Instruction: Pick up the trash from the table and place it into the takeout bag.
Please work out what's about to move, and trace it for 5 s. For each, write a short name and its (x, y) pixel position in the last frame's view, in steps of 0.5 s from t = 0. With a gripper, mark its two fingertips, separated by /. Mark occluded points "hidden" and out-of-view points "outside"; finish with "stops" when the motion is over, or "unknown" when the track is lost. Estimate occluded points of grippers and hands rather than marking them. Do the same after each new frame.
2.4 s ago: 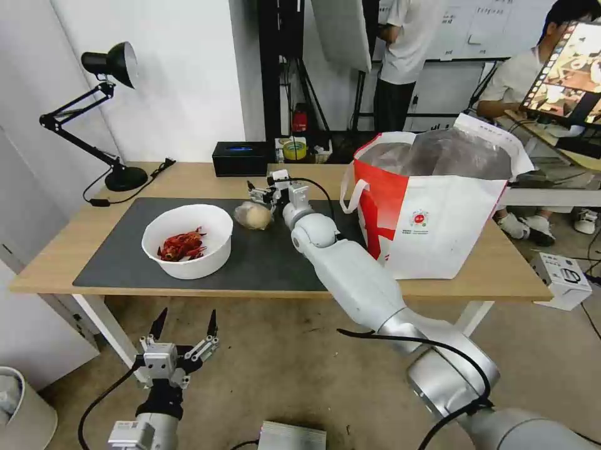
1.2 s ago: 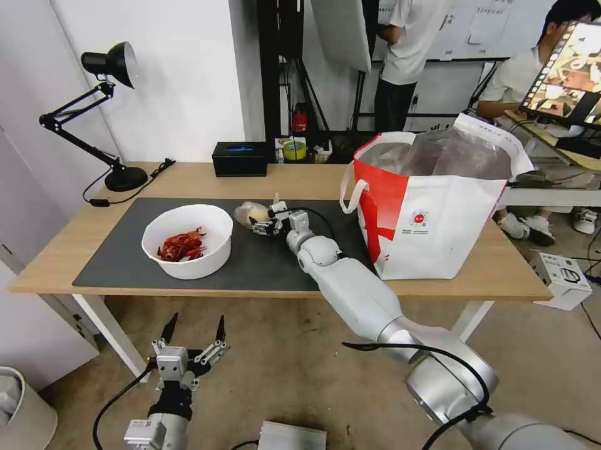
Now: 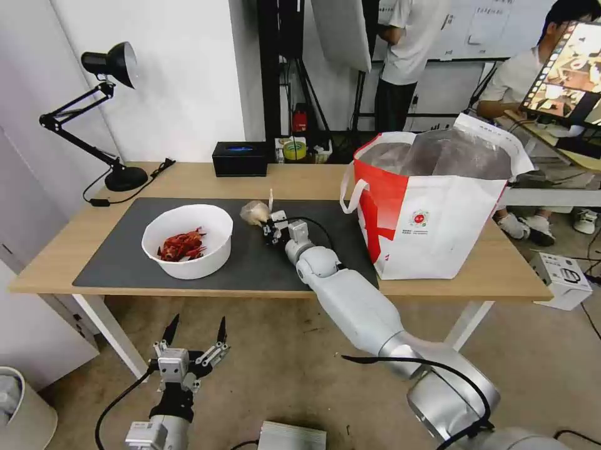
food scrap in plastic wrap: (255, 213) (254, 186) (283, 180) (324, 183) (367, 188) (423, 124) (463, 84) (442, 128) (439, 135) hidden hidden
robot's left gripper: (177, 318)/(224, 319) (176, 320)/(224, 321) (175, 318)/(223, 319) (180, 315)/(228, 318) (181, 314)/(229, 317) (181, 313)/(229, 316) (177, 308)/(227, 312) (170, 303)/(222, 306) (165, 298)/(218, 300) stops
robot's right gripper: (263, 220)/(262, 220) (259, 196)/(258, 197) (290, 187)/(289, 187) (336, 191)/(335, 191) (371, 199)/(370, 200) (450, 108)/(448, 108) (468, 100)/(467, 100) (444, 142)/(443, 142) (461, 140)/(442, 139) (475, 144)/(434, 141) (470, 106)/(426, 109)

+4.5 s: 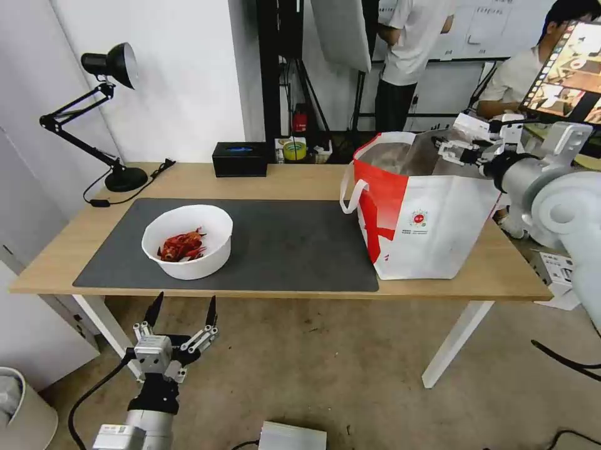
robot's left gripper: (160, 296)/(215, 298) (163, 294)/(216, 296) (155, 289)/(207, 289) (164, 288)/(214, 290) (167, 286)/(215, 288) (169, 287)/(214, 288) (168, 288)/(213, 289) (166, 285)/(212, 286) (158, 271)/(203, 271) (132, 246)/(177, 246) (117, 231)/(159, 228)
robot's right gripper: (475, 144)/(434, 141) (470, 106)/(426, 109) (442, 153)/(394, 163) (437, 224)/(392, 228) (416, 259)/(373, 263) (396, 278)/(354, 281) (393, 295)/(350, 299) (394, 301)/(350, 306) stops

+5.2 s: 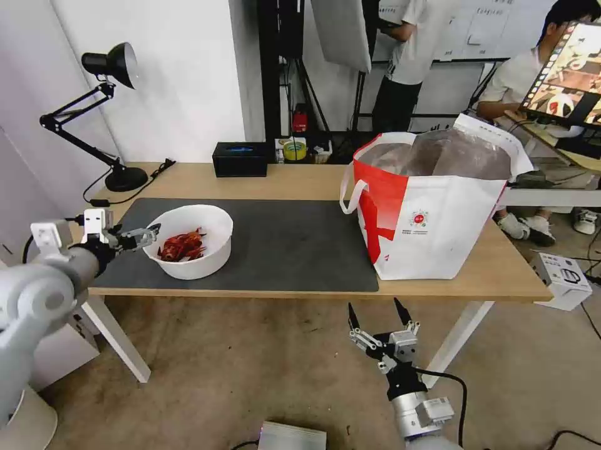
white bowl with crayfish shells: (188, 241) (188, 241) (188, 241) (188, 241) (193, 243) (202, 245) (234, 241) (280, 232) (339, 214) (412, 186) (465, 163)
robot's left gripper: (120, 225)/(161, 223) (132, 223)/(168, 218) (142, 233)/(176, 228) (154, 233)/(177, 230) (167, 231)/(171, 231) (173, 229)/(173, 229) (183, 220)/(183, 220) (224, 211)/(224, 211) (298, 178)/(299, 178) (369, 154)/(369, 153) (429, 116)/(429, 116)

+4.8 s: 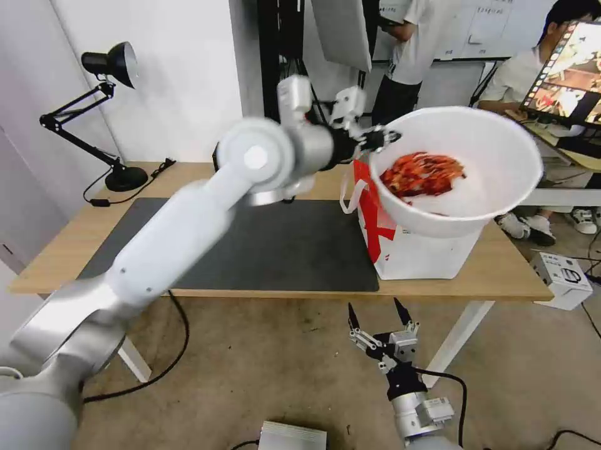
white bowl with crayfish shells: (455, 171) (479, 151) (503, 131) (486, 119) (449, 135) (439, 158) (438, 169) hidden hidden hidden hidden
robot's left gripper: (402, 133)/(402, 133) (456, 107)/(456, 107) (454, 101)/(454, 101) (425, 96)/(426, 96) (395, 117)/(395, 116) (392, 144)/(392, 144) (383, 156)/(394, 154) (372, 157)/(405, 149) (373, 154)/(417, 144) (375, 112)/(423, 103) (283, 129)/(323, 134)

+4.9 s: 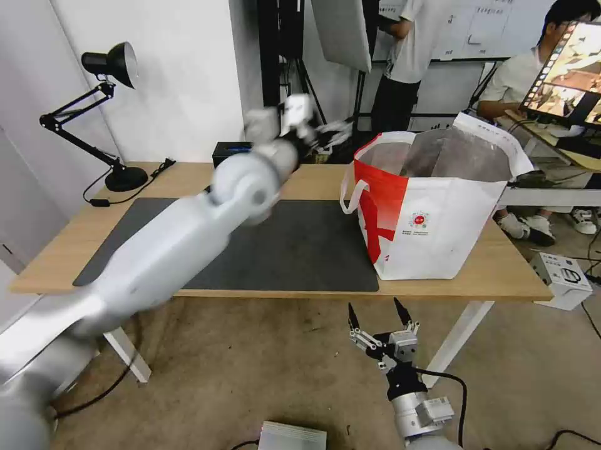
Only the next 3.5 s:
robot's left gripper: (306, 120)/(347, 122) (212, 162)/(253, 169) (172, 210)/(216, 210) (178, 254)/(225, 256) (196, 288)/(241, 292) (192, 298)/(238, 302) stops

